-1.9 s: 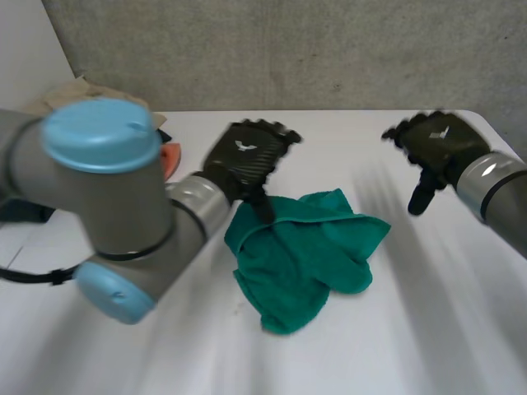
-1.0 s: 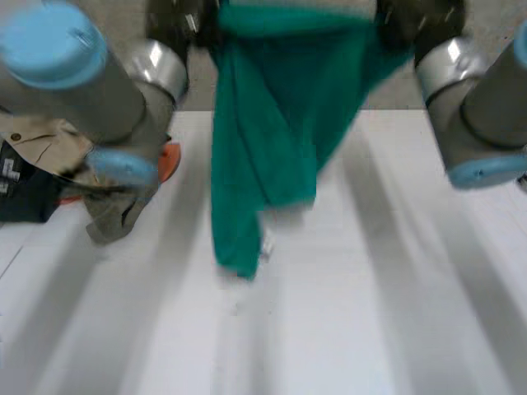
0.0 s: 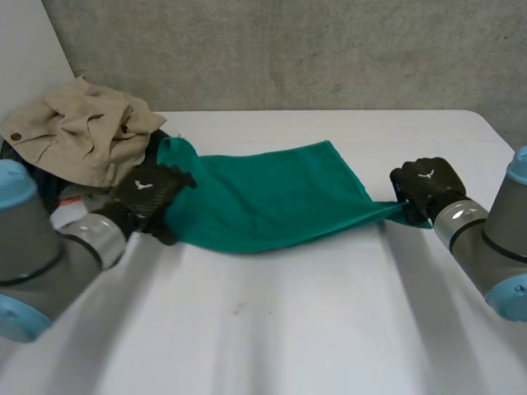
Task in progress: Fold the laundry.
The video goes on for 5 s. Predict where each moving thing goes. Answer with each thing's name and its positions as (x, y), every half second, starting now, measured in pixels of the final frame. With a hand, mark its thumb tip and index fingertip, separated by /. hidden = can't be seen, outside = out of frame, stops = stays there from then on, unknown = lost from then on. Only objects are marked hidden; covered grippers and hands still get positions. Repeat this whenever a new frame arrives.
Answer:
green towel: (273, 197) (272, 202) (271, 203) (270, 204) (268, 205) (270, 204) (308, 202) (330, 169) (333, 89) (313, 226) (309, 230)
left robot hand: (171, 242)/(195, 185) (152, 245)/(175, 206) (144, 244)/(168, 207) (137, 244)/(160, 209) (130, 243)/(152, 211) (151, 208)/(164, 190) (120, 204)/(131, 185) (149, 133)/(157, 113) (152, 82)/(157, 66) (148, 288)/(167, 262) (147, 218)/(161, 185)
right robot hand: (411, 221)/(399, 198) (414, 223)/(403, 202) (414, 225)/(402, 203) (414, 227)/(402, 205) (414, 229)/(402, 207) (414, 229)/(404, 209) (502, 204)/(486, 185) (508, 118)/(495, 95) (498, 64)/(491, 41) (484, 272)/(456, 245) (454, 200)/(436, 174)

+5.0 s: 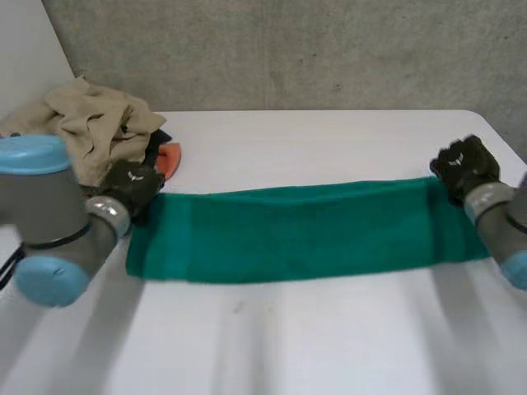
green towel: (309, 230) (310, 226) (311, 222) (351, 231) (348, 237) (303, 235) (293, 233) (292, 241) (292, 242) (292, 243) (320, 231)
left robot hand: (147, 218)/(161, 185) (170, 219)/(188, 168) (194, 220)/(215, 151) (186, 218)/(209, 145) (184, 218)/(210, 142) (192, 217)/(219, 140) (200, 215)/(227, 136) (244, 201)/(265, 118) (247, 236)/(272, 161) (296, 240)/(352, 160) (323, 230)/(395, 145)
right robot hand: (454, 200)/(436, 174) (461, 225)/(441, 190) (469, 251)/(445, 205) (478, 206)/(456, 172) (418, 206)/(390, 170) (311, 242)/(275, 199) (291, 235)/(264, 207) (342, 233)/(322, 161) (350, 247)/(327, 181) (333, 279)/(316, 211) (350, 245)/(338, 201)

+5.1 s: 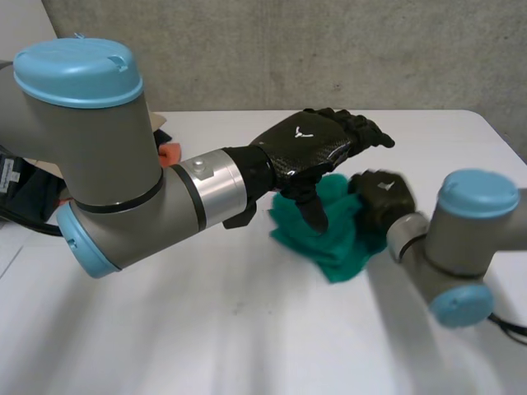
green towel: (331, 226) (448, 183) (490, 168) stops
tan shorts: (84, 134) (84, 134) (101, 123) (128, 105) (155, 87) (237, 169) (278, 219) (278, 220) (311, 194) (324, 218) (325, 224)
left robot hand: (321, 229)/(392, 144) (325, 221)/(397, 134) (293, 182)/(351, 109) (240, 126)/(277, 77) (188, 70)/(204, 45) (235, 146)/(252, 91) (187, 204)/(213, 143) (186, 208)/(198, 183) (218, 203)/(229, 177) (275, 256)/(298, 179) (221, 289)/(247, 233)
right robot hand: (362, 224)/(350, 191) (481, 177)/(475, 149) (505, 177)/(495, 139) (477, 202)/(456, 148) (448, 228)/(417, 157) (438, 236)/(409, 158) (384, 275)/(347, 195) (358, 272)/(335, 230) (386, 154)/(371, 120) (407, 148)/(390, 84) (389, 274)/(378, 207)

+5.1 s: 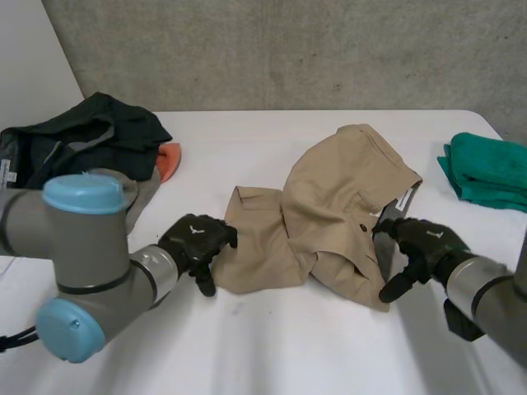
tan shorts: (325, 224) (317, 178) (307, 144) (285, 159) (270, 193) (284, 266) (293, 210) (296, 211) (295, 211) (324, 224) (318, 230)
left robot hand: (209, 293)/(235, 244) (178, 185)/(195, 145) (156, 110)/(167, 77) (175, 165)/(185, 132) (187, 244)/(199, 214) (184, 339)/(199, 316) (213, 161)/(229, 126) (230, 161)/(252, 93) (245, 206)/(271, 128) (227, 193)/(252, 111) (247, 215)/(269, 140)
right robot hand: (385, 298)/(375, 231) (433, 185)/(416, 135) (459, 103)/(437, 67) (398, 147)/(381, 116) (362, 211)/(346, 185) (407, 298)/(387, 276) (390, 183)/(377, 147) (389, 179)/(375, 118) (387, 244)/(382, 225) (390, 192)/(370, 166) (372, 208)/(350, 168)

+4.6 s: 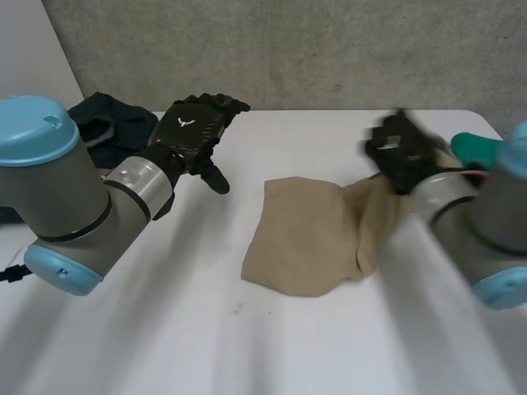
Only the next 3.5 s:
tan shorts: (329, 226) (315, 231) (301, 236) (301, 236) (295, 230) (333, 160) (400, 159) (466, 158)
left robot hand: (224, 190)/(248, 108) (253, 222)/(274, 149) (282, 253)/(300, 189) (281, 174)/(322, 91) (311, 184)/(370, 97) (304, 162)/(362, 70) (321, 162)/(382, 64) (337, 163)/(401, 58)
right robot hand: (391, 181)/(368, 154) (368, 215)/(345, 171) (344, 249)/(322, 188) (357, 253)/(326, 179) (321, 266)/(301, 198) (359, 163)/(349, 132) outside outside

